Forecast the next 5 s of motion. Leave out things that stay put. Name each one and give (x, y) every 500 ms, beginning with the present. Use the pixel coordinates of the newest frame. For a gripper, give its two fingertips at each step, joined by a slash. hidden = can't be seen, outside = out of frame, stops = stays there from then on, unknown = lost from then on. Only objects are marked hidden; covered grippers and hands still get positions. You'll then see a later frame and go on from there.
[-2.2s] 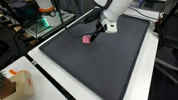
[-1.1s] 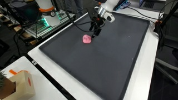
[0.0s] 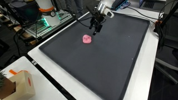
gripper: (94, 35)/(90, 29) (93, 36)/(90, 30) (91, 37)/(90, 31) (92, 40)/(94, 33) (89, 45)/(95, 39) (84, 48)/(93, 43) (81, 48)/(92, 45) (77, 45)/(88, 45) (75, 41)/(87, 42) (77, 36)/(88, 36) (79, 33)/(91, 31)

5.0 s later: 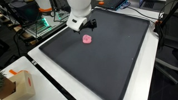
gripper: (79, 33)/(91, 31) (81, 35)/(91, 31) (81, 38)/(89, 32) (82, 40)/(89, 34) (85, 40)/(88, 37) (87, 39)/(87, 38) (86, 39)/(88, 38) (85, 39)/(91, 34) (82, 36)/(92, 32) (78, 37)/(90, 35) (77, 38)/(88, 39)

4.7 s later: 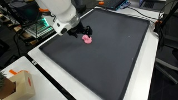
gripper: (77, 37)/(89, 37) (77, 39)/(88, 40) (78, 40)/(88, 43) (78, 41)/(89, 44) (81, 43)/(92, 44) (85, 43)/(96, 41) (88, 43)/(97, 38) (91, 41)/(96, 35) (92, 40)/(93, 34) (93, 39)/(91, 33) (91, 37)/(88, 31)

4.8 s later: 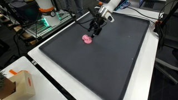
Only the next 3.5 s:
gripper: (92, 37)/(89, 32) (91, 35)/(87, 30) (90, 34)/(86, 28) (92, 34)/(88, 29) (92, 34)/(90, 29) (92, 35)/(93, 30) (90, 39)/(96, 33) (88, 38)/(96, 34)

